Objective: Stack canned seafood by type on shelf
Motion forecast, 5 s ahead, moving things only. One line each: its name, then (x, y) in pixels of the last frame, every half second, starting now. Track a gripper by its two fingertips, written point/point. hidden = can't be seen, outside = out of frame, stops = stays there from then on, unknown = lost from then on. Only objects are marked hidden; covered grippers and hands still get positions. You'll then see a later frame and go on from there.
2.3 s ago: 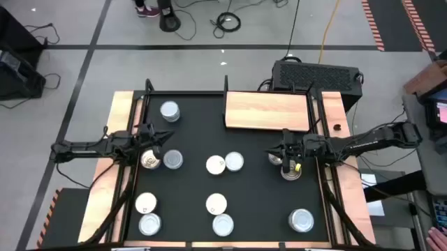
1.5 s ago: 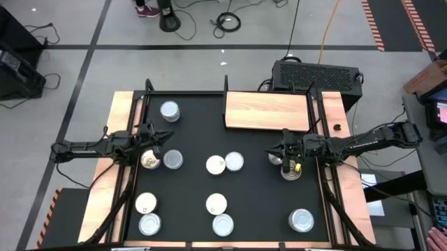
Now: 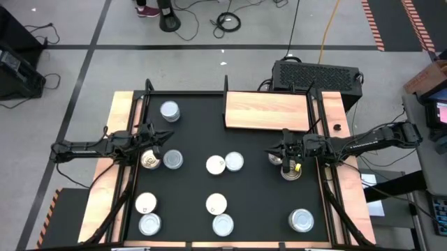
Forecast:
small silver can: (235, 162) (235, 162) (235, 162) (235, 162) (235, 162) (235, 162) (235, 162) (234, 161) (236, 158) (242, 150) (245, 141)
robot's right gripper: (264, 150)/(264, 150) (264, 150)/(264, 150) (260, 142)/(260, 142) (239, 142)/(239, 142) (235, 167)/(235, 166) (237, 172)/(236, 164) (237, 170)/(236, 163) (235, 170)/(235, 165) (236, 168)/(236, 168) (240, 160)/(240, 160) (241, 153)/(241, 153)

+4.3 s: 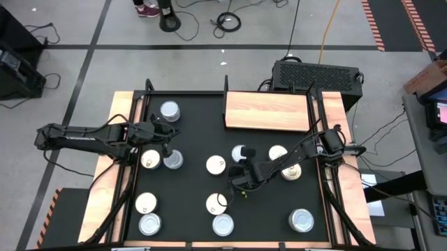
small silver can: (240, 154) (244, 145) (248, 135) (252, 125) (259, 115) (265, 105) (265, 101) stops
robot's left gripper: (180, 130)/(181, 132) (180, 129)/(181, 131) (180, 128)/(180, 130) (180, 128)/(181, 130) (180, 127)/(181, 129) (182, 127)/(183, 129) (183, 128)/(184, 130) (183, 127)/(184, 129) (183, 127)/(184, 129) (184, 130)/(185, 132) (187, 145)/(187, 147)
robot's right gripper: (239, 161)/(239, 161) (239, 156)/(239, 156) (242, 145)/(242, 145) (252, 128)/(252, 128) (263, 118)/(263, 118) (264, 109)/(264, 109) (261, 105)/(261, 105) (260, 105)/(260, 105) (258, 108)/(260, 105) (255, 115)/(257, 109) (256, 158)/(260, 154)

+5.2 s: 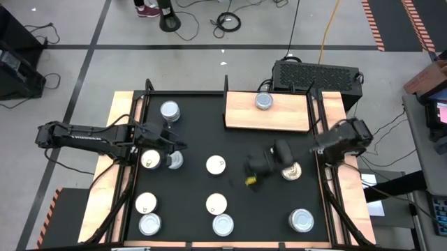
large silver can: (301, 220) (301, 220) (301, 220) (301, 220) (303, 220) (292, 213) (291, 213) (293, 214) hidden hidden (292, 211)
robot's left gripper: (188, 146)/(188, 148) (203, 148)/(203, 150) (209, 153)/(209, 155) (209, 153)/(209, 155) (209, 153)/(209, 155) (209, 153)/(209, 155) (209, 153)/(209, 155) (205, 162)/(205, 164) (206, 156)/(206, 159) (205, 154)/(208, 158) (209, 155)/(212, 160)
robot's right gripper: (260, 177)/(265, 173) (292, 219)/(300, 219) (292, 222)/(299, 221) (290, 221)/(297, 220) (293, 219)/(294, 219) (286, 205)/(286, 205) (286, 208)/(286, 208) (288, 213)/(288, 213) (288, 215)/(293, 212) (268, 186)/(276, 181) (270, 177)/(278, 172)

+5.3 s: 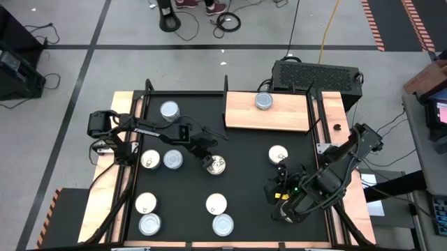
gold pull-tab can: (216, 165) (216, 167) (231, 159) (229, 151) (214, 126) (216, 105) (225, 104) (233, 103) (240, 102) stops
robot's left gripper: (210, 157)/(212, 161) (211, 161)/(211, 161) (225, 156)/(225, 156) (220, 144)/(220, 144) (203, 121)/(203, 121) (209, 102)/(209, 102) (225, 96)/(225, 96) (231, 97)/(231, 97) (232, 97)/(232, 97) (224, 96)/(225, 96) (179, 103)/(181, 104)
robot's right gripper: (271, 176)/(279, 171) (271, 177)/(279, 172) (271, 176)/(279, 171) (271, 177)/(279, 170) (270, 175)/(278, 168) (268, 170)/(276, 164) (266, 166)/(275, 161) (266, 166)/(275, 161) (266, 166)/(275, 161) (266, 165)/(274, 160) (258, 164)/(266, 158)

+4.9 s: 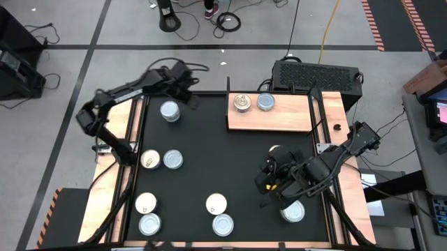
small silver can: (170, 110) (170, 110) (170, 110) hidden hidden hidden hidden (172, 112) (183, 128) (218, 146) (246, 141)
robot's left gripper: (188, 100)/(189, 101) (163, 111)/(164, 112) (164, 119)/(164, 121) (169, 115)/(170, 122) (173, 110)/(175, 118) (168, 110)/(170, 117) (170, 114)/(170, 115) (168, 118)/(168, 118) (180, 136)/(180, 136) (214, 155)/(214, 155) (253, 157)/(253, 157)
robot's right gripper: (260, 164)/(268, 158) (255, 163)/(262, 156) (249, 164)/(256, 156) (249, 160)/(256, 153) (249, 160)/(256, 152) (249, 160)/(256, 152) (249, 160)/(256, 152) (249, 160)/(256, 152) (254, 157)/(261, 149) (267, 142)/(275, 136) (283, 133)/(291, 126)

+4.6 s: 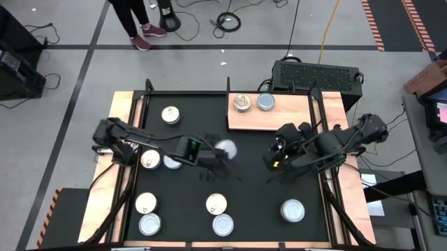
small silver can: (226, 150) (251, 139) (271, 127) (266, 117) (267, 117) (269, 117) (269, 117) (268, 117) stops
robot's left gripper: (223, 157)/(223, 157) (257, 154)/(257, 154) (265, 129)/(265, 129) (263, 123)/(263, 123) (263, 122)/(263, 122) (265, 119)/(264, 122) (268, 121)/(267, 123) (269, 118)/(268, 121) (266, 119)/(266, 121) (264, 120)/(263, 122) (267, 117)/(267, 119)
robot's right gripper: (270, 141)/(278, 135) (288, 130)/(295, 123) (297, 125)/(304, 120) (298, 117)/(305, 113) (298, 118)/(305, 113) (298, 118)/(305, 114) (297, 120)/(305, 115) (296, 120)/(304, 115) stops

